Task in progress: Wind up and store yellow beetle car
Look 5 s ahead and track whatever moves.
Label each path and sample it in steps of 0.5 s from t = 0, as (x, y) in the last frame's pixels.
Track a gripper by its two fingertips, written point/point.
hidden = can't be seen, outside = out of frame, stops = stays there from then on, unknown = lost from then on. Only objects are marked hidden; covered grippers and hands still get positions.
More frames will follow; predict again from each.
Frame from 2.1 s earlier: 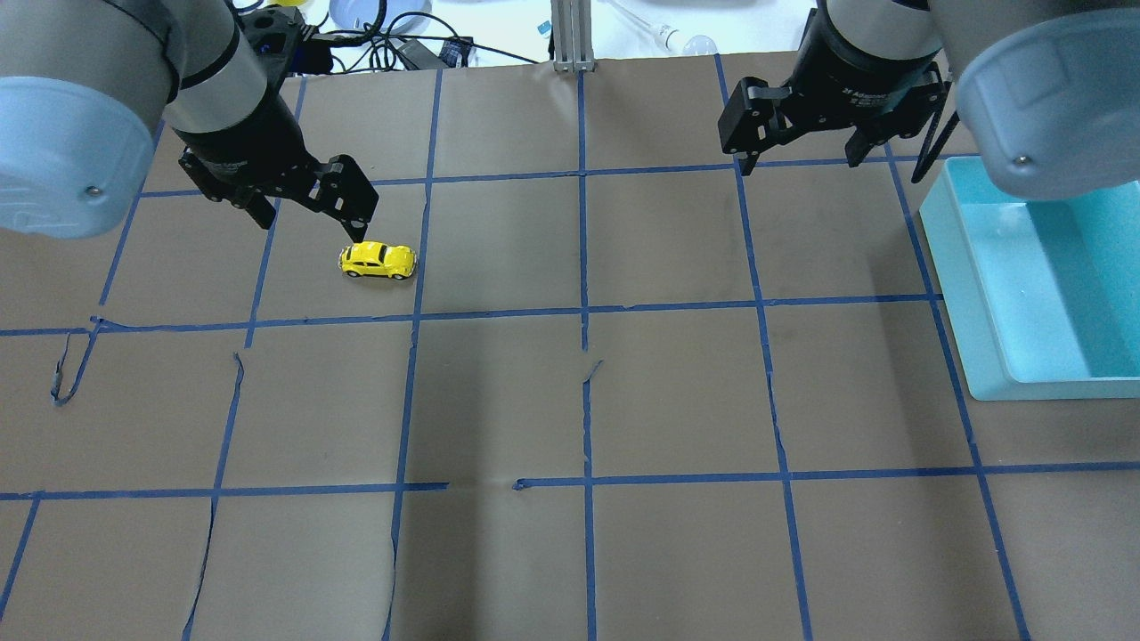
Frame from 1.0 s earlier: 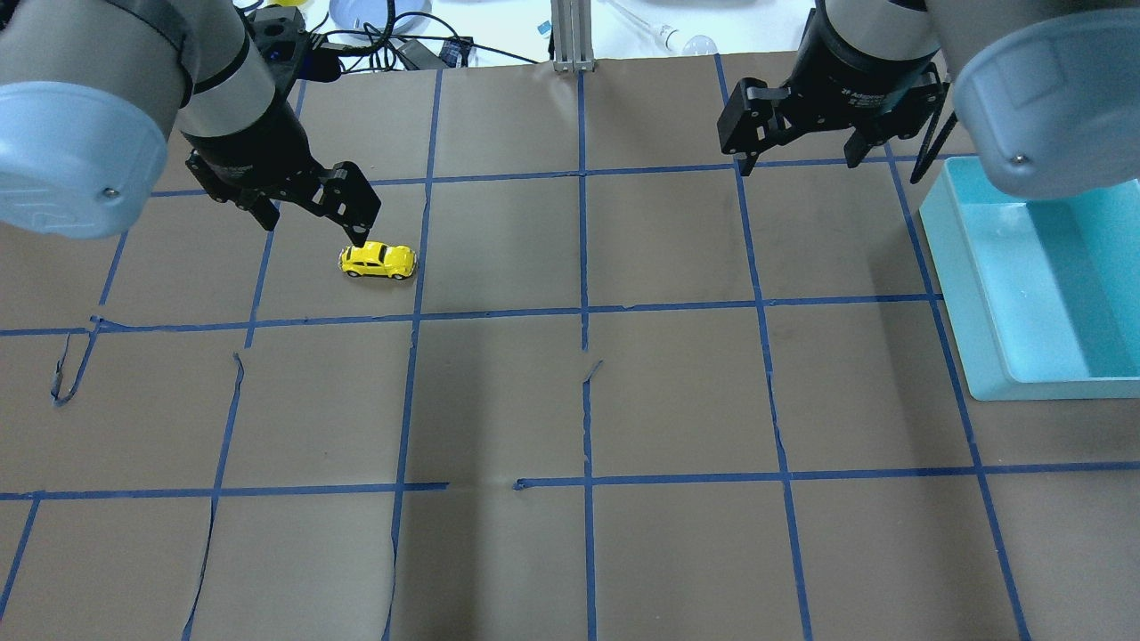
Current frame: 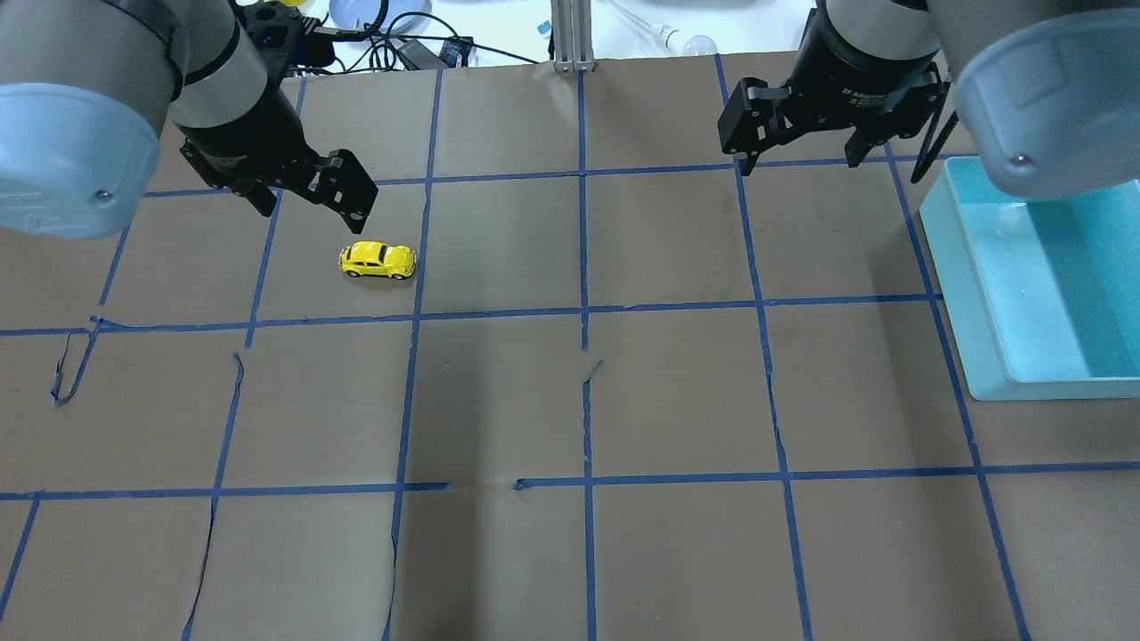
robot's left gripper: (276, 211)/(358, 226) (269, 210)/(354, 223) (248, 213)/(337, 223) (244, 211)/(334, 221) (246, 212)/(335, 222) (246, 213)/(335, 222) (250, 216)/(337, 226) (264, 217)/(343, 236) (314, 225)/(371, 261) (345, 231)/(372, 282) (368, 225)/(370, 277)

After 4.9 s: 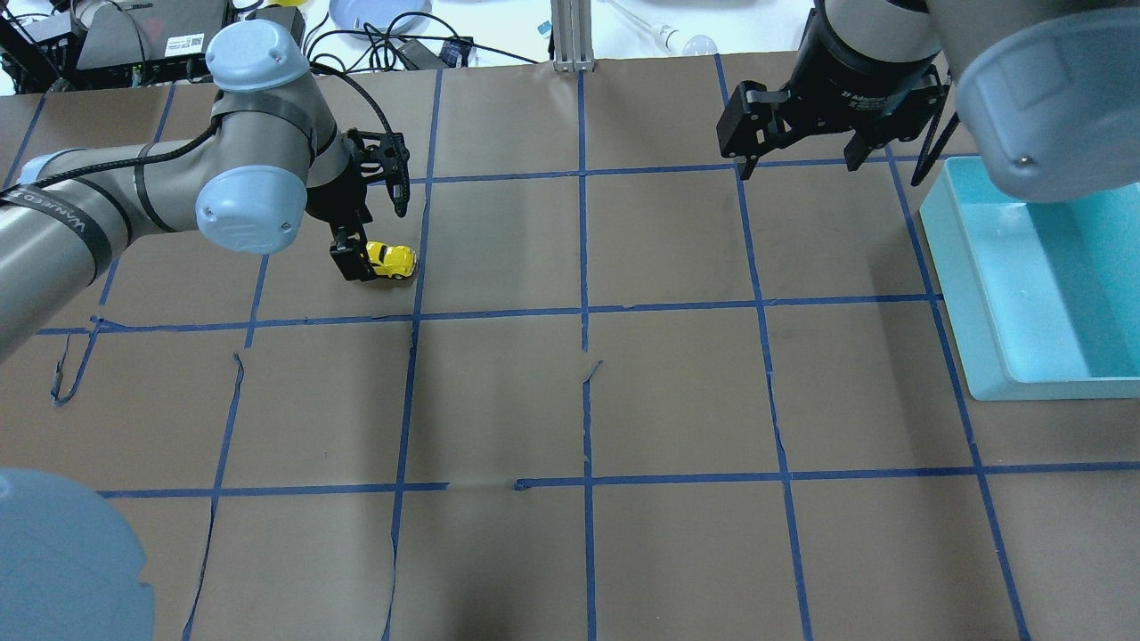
yellow toy beetle car: (378, 260) (378, 260) (378, 260) (378, 260) (378, 260) (378, 260) (378, 260) (370, 265) (350, 269) (326, 272) (310, 276)
robot's left gripper: (365, 225)/(371, 277) (380, 213)/(374, 264) (389, 221)/(377, 271) (389, 225)/(379, 273) (387, 233)/(378, 278) (385, 232)/(376, 277) (378, 240)/(370, 279) (374, 252)/(369, 275) (350, 258)/(346, 281) (314, 260)/(309, 283) (306, 263)/(300, 286)

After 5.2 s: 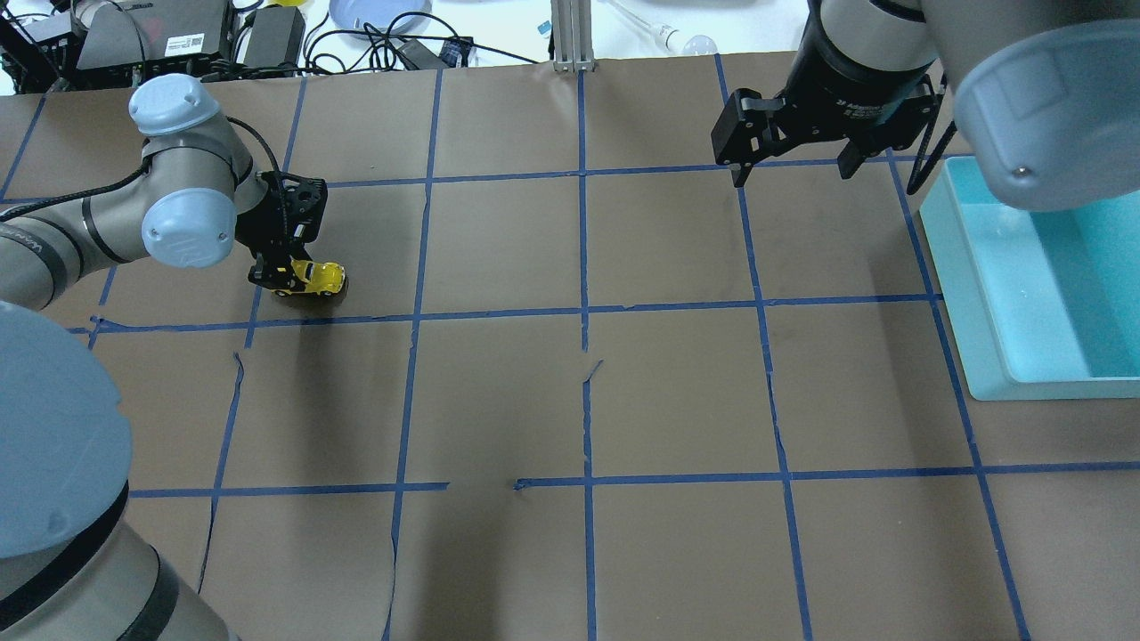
yellow toy beetle car: (308, 278) (302, 281) (282, 281) (263, 284) (240, 290) (215, 296) (215, 296) (278, 300) (415, 307) (530, 311) (580, 312)
robot's left gripper: (307, 266)/(301, 289) (299, 267)/(293, 290) (279, 266)/(272, 289) (260, 272)/(252, 296) (235, 280)/(227, 303) (218, 285)/(210, 308) (215, 278)/(202, 313) (214, 271)/(198, 313) (214, 268)/(199, 310) (226, 253)/(211, 296) (258, 234)/(247, 279)

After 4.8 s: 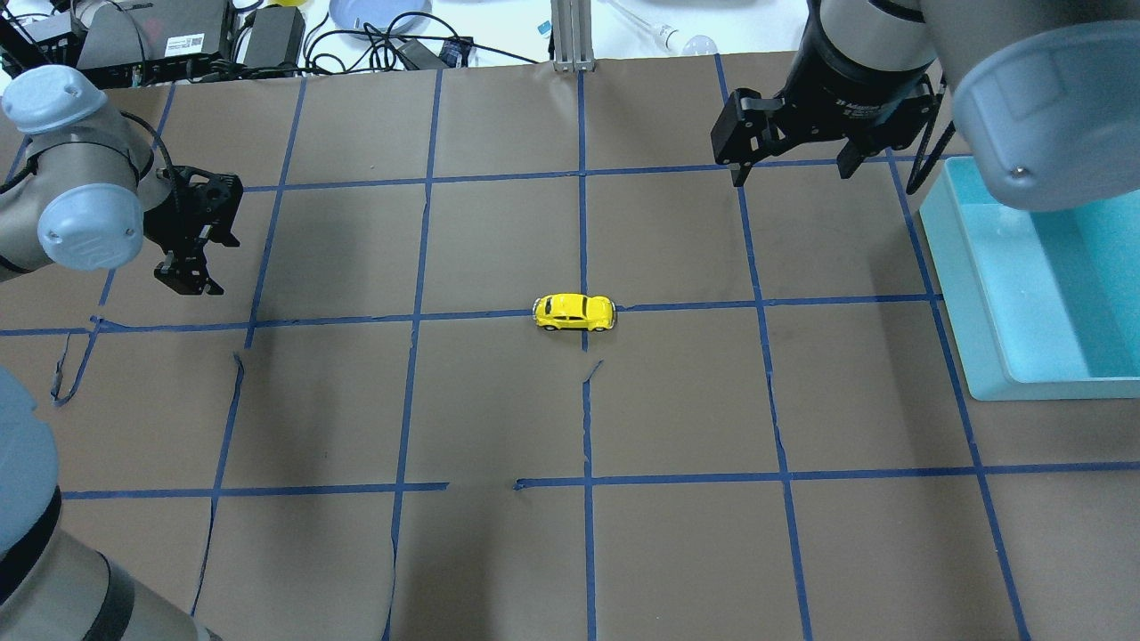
yellow toy beetle car: (575, 312) (586, 313) (597, 314) (607, 315) (607, 315) (607, 315) (607, 315) (614, 300) (655, 263) (776, 225) (894, 220)
robot's left gripper: (243, 242)/(230, 286) (285, 220)/(281, 266) (302, 205)/(323, 249) (313, 214)/(368, 247) (293, 216)/(372, 229) (263, 194)/(354, 201) (260, 173)/(351, 179) stops
robot's right gripper: (740, 176)/(838, 169) (730, 191)/(822, 172) (671, 249)/(733, 202) (602, 294)/(628, 237) (596, 313)/(603, 256) (596, 334)/(599, 279) (599, 333)/(599, 291) (605, 309)/(604, 282) (656, 266)/(658, 236) (779, 219)/(785, 189) (912, 210)/(921, 182)

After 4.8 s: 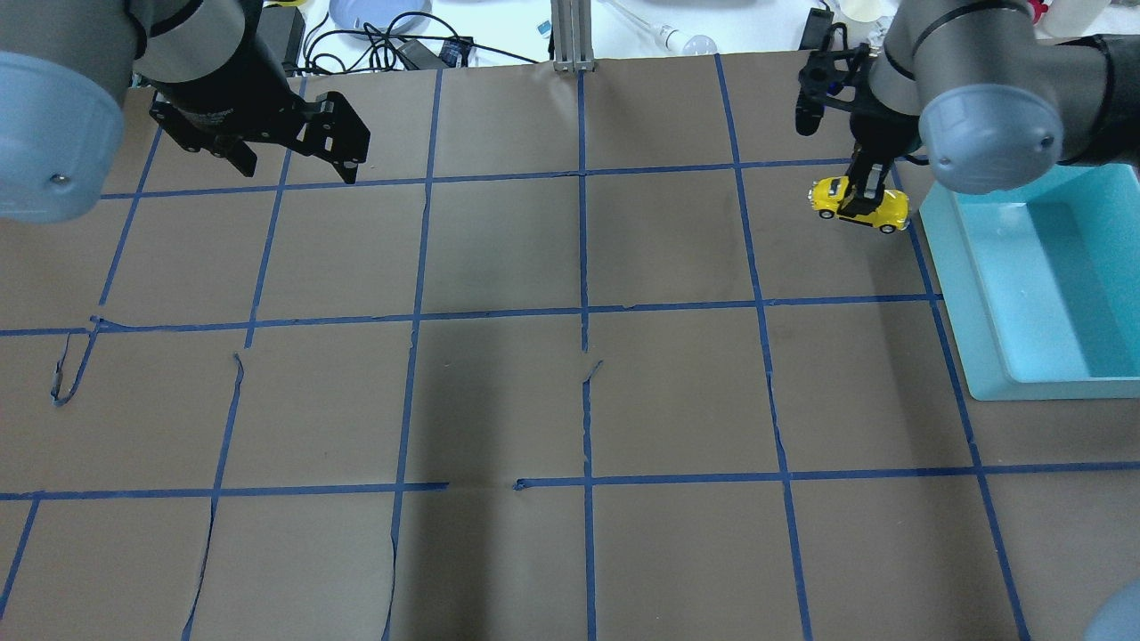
yellow toy beetle car: (859, 203) (943, 243) (1028, 283) (1068, 307) (1067, 308) (1062, 300) (1056, 299) stops
robot's right gripper: (846, 210)/(853, 181) (988, 220)/(996, 193) (1047, 268)/(1053, 244) (1060, 316)/(1067, 294) (1061, 311)/(1070, 289) (1055, 302)/(1064, 279) (1048, 292)/(1065, 249) (1051, 232)/(1070, 170) (1016, 172)/(1061, 108) (866, 169)/(945, 122) (759, 181)/(860, 165)

